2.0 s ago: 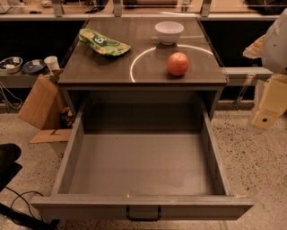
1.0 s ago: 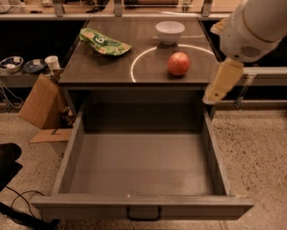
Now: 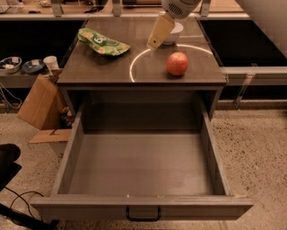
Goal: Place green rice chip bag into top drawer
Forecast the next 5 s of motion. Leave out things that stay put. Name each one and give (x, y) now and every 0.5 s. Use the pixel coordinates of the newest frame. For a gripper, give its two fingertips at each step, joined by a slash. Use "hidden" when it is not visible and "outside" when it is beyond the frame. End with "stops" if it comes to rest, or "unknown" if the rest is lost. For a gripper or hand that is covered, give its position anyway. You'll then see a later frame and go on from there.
green rice chip bag: (104, 43) (104, 43) (104, 43) (104, 43) (104, 43) (104, 43) (104, 43) (102, 42) (100, 40) stops
robot gripper with tan fingers: (151, 47)/(158, 0) (145, 48)/(153, 2) (130, 48)/(140, 10) (116, 47)/(126, 15) (102, 51)/(114, 21) (95, 51)/(107, 23) (91, 53)/(103, 26) (94, 53)/(104, 28) (96, 53)/(104, 31) (99, 50)/(104, 35) (102, 46)/(104, 38)

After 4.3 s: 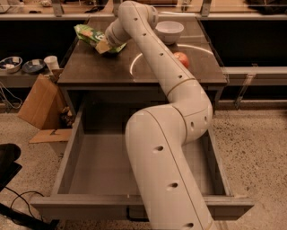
green rice chip bag: (100, 40) (99, 39) (104, 27) (113, 10) hidden hidden hidden (170, 1) (163, 14) (155, 39) (151, 75)
robot gripper with tan fingers: (99, 51)/(104, 34) (101, 48)/(104, 37) (106, 34)/(108, 26) (113, 16)/(115, 7) outside outside outside (164, 3)/(167, 0) (163, 21)/(166, 11) (162, 51)/(166, 36) (159, 87)/(164, 73)

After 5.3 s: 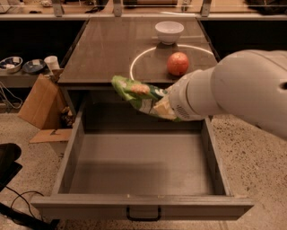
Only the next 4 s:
green rice chip bag: (148, 99) (144, 117) (143, 124) (142, 133) (144, 137) (144, 139) (155, 170) (157, 173) (157, 173)
robot gripper with tan fingers: (156, 110)/(161, 97) (153, 126)/(158, 113) (151, 133)/(155, 120) (149, 140)/(153, 129) (149, 142)/(152, 132) (149, 145)/(153, 128) (148, 157)/(157, 118) (147, 158)/(162, 103) (149, 148)/(171, 87)

